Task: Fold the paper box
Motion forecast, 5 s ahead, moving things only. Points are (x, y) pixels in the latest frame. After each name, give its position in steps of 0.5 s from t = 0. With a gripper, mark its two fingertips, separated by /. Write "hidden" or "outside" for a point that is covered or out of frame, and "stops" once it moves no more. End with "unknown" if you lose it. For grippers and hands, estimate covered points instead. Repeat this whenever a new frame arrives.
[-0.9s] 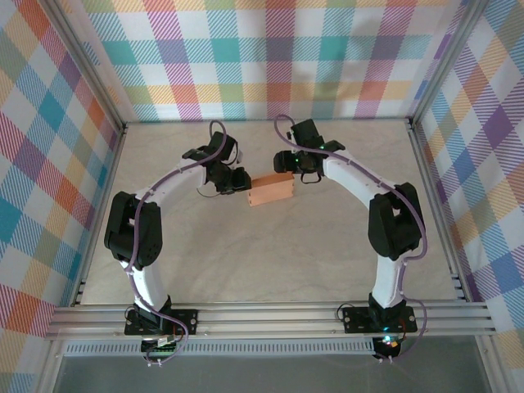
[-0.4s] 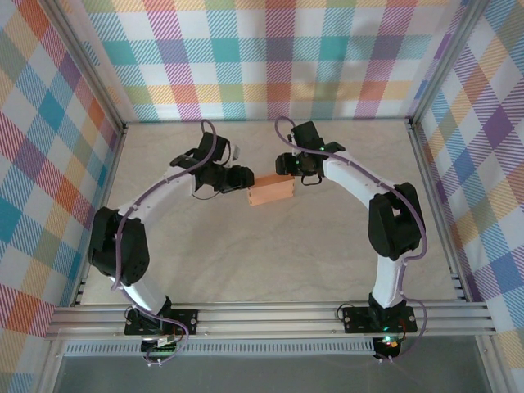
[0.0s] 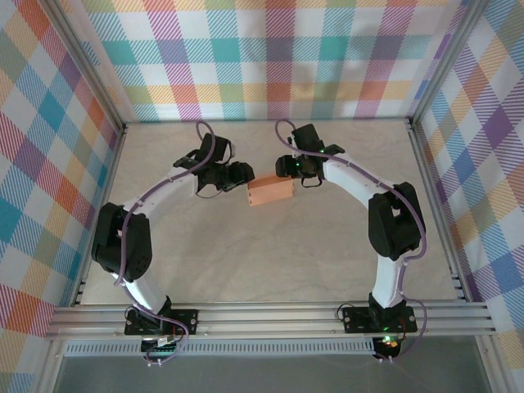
robot's right gripper: (280, 170)/(294, 170) (280, 172)/(293, 172) (285, 168)/(298, 169) (293, 172)/(293, 172) (292, 172)/(294, 172) (291, 173)/(294, 173) (278, 169)/(298, 171) stops

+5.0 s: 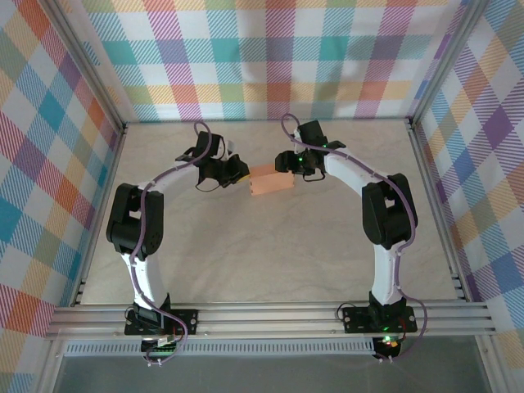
salmon paper box: (271, 179) (272, 178) (272, 178) (273, 178) (273, 178) (273, 178) (277, 182) (275, 193) (273, 199) stops
robot's left gripper: (249, 175)/(249, 175) (250, 175)/(250, 174) (241, 180)/(251, 173) (235, 161)/(256, 161) (248, 160)/(259, 177) (252, 175)/(257, 185) (256, 182)/(260, 192) (246, 186)/(254, 209) (236, 179)/(260, 195) (203, 182)/(230, 184) (175, 189)/(204, 190)
robot's right gripper: (278, 168)/(291, 169) (279, 168)/(292, 169) (275, 167)/(295, 170) (282, 168)/(306, 172) (298, 186)/(321, 190) (298, 186)/(322, 190) (302, 186)/(325, 190) (308, 182)/(331, 188) (300, 182)/(321, 190) (285, 184)/(296, 191) (300, 176)/(323, 182)

